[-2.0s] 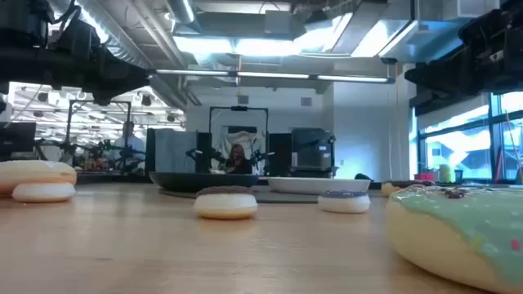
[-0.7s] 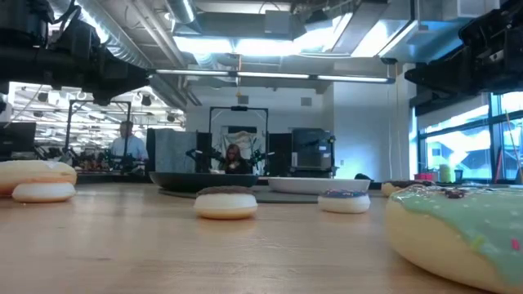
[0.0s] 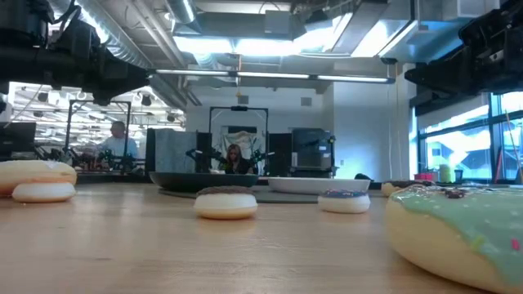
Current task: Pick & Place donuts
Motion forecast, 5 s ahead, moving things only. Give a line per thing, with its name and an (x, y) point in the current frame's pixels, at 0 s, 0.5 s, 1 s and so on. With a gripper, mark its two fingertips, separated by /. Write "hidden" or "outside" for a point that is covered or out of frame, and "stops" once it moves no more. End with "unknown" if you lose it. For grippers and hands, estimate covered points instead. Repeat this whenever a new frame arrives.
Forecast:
robot's right gripper: (407, 75)/(406, 76) (407, 75)/(406, 76) (407, 75)/(406, 76) (407, 75)/(406, 76) (407, 75)/(406, 76) (407, 71)/(406, 72) (409, 71)/(407, 73) (418, 66)/(407, 76) (402, 122)/(404, 130) (400, 155)/(408, 158) (409, 188)/(419, 187)

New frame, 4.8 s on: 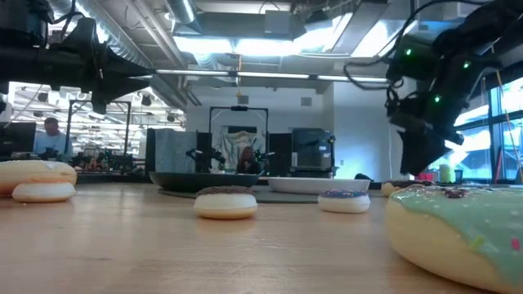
chocolate-striped donut: (408, 190) (407, 189) (380, 165) (333, 153) (312, 167) (310, 174) (310, 180) stops
robot's left gripper: (150, 85)/(150, 75) (150, 85)/(150, 75) (150, 85)/(150, 75) (149, 86)/(150, 77) (149, 87)/(150, 77) (149, 87)/(150, 77) (149, 87)/(150, 77) (149, 86)/(150, 75) (150, 84)/(149, 72) (150, 69)/(144, 49) (168, 54)/(160, 38)
robot's right gripper: (403, 176)/(412, 177) (412, 190)/(418, 189) (378, 155)/(379, 155) (328, 137)/(329, 137) (310, 164)/(311, 164) (310, 169)/(312, 169) (311, 168)/(317, 165) (335, 143)/(339, 143) (374, 131)/(375, 135) (372, 124)/(373, 129) (366, 119)/(369, 122)

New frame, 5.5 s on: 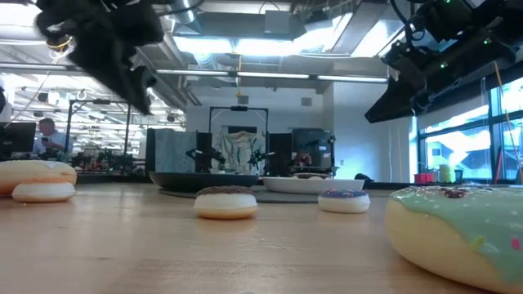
small orange-frosted donut: (44, 190) (44, 190) (44, 190) (47, 190) (53, 189) (55, 190) (52, 190) (73, 187) (128, 180) (183, 173) (204, 173)
large white-frosted donut: (29, 179) (29, 179) (29, 179) (28, 180) (23, 183) (21, 184) (20, 184) (21, 184) (25, 184) (28, 184) (29, 184)
robot's left gripper: (144, 117)/(127, 107) (106, 163)/(70, 159) (92, 176)/(51, 175) (79, 189)/(46, 189) (83, 179)/(73, 179) (89, 179)/(73, 179) (76, 190)/(57, 190) (75, 188)/(70, 188) (188, 137)/(187, 137) (206, 158)/(206, 158) (201, 176)/(201, 176)

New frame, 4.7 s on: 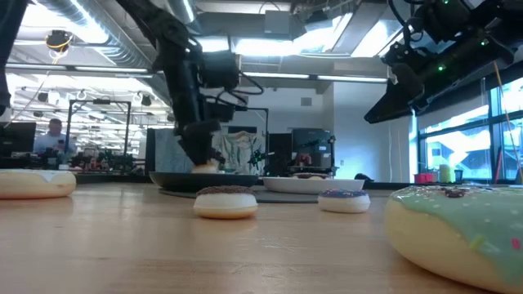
robot's left gripper: (203, 172)/(203, 172) (201, 175)/(201, 176) (199, 172)/(201, 174) (194, 144)/(197, 145) (118, 123)/(120, 121) (49, 151)/(51, 150) (52, 151)/(55, 151) (42, 150)/(47, 150) (37, 160)/(43, 164) (31, 173)/(34, 180) (34, 174)/(34, 176)

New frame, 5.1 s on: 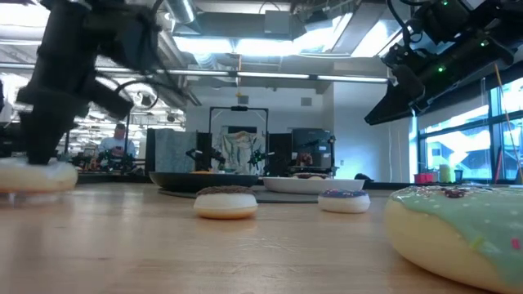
large white-frosted donut: (32, 176) (237, 82) (306, 120) (315, 165) (316, 171) (316, 171) (317, 171) (317, 172) (318, 176) stops
robot's left gripper: (40, 167)/(40, 168) (235, 79)/(235, 78) (299, 117)/(300, 117) (307, 160)/(308, 160) (307, 170)/(307, 170) (307, 169)/(308, 169) (308, 170)/(308, 170) (305, 170)/(309, 170) (300, 163)/(307, 163) (269, 132)/(272, 132) (298, 117)/(301, 116)
robot's right gripper: (365, 121)/(368, 123) (365, 121)/(368, 123) (365, 121)/(368, 123) (365, 122)/(368, 123) (365, 122)/(368, 123) (365, 122)/(368, 123) (365, 122)/(368, 123) (365, 122)/(368, 123) (357, 109)/(360, 111) (364, 98)/(362, 103) (390, 122)/(387, 129)

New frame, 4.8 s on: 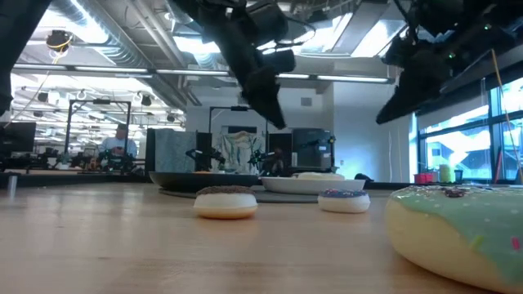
pink-frosted donut with chocolate drizzle: hidden hidden hidden hidden hidden hidden hidden (485, 147) (344, 140) (298, 137) (286, 144)
robot's left gripper: (282, 128)/(284, 127) (326, 93)/(328, 88) (316, 17)/(315, 5) (239, 17)/(235, 5) (238, 19)/(235, 8) (238, 20)/(235, 9) (238, 20)/(235, 9) (238, 20)/(235, 9) (235, 39)/(231, 29) (233, 48)/(229, 38) (232, 49)/(229, 39)
robot's right gripper: (378, 119)/(376, 122) (393, 124)/(387, 127) (516, 86)/(485, 105) outside outside outside outside (457, 123)/(457, 123) (335, 130)/(335, 130) (300, 120)/(300, 120) (293, 133)/(293, 133)

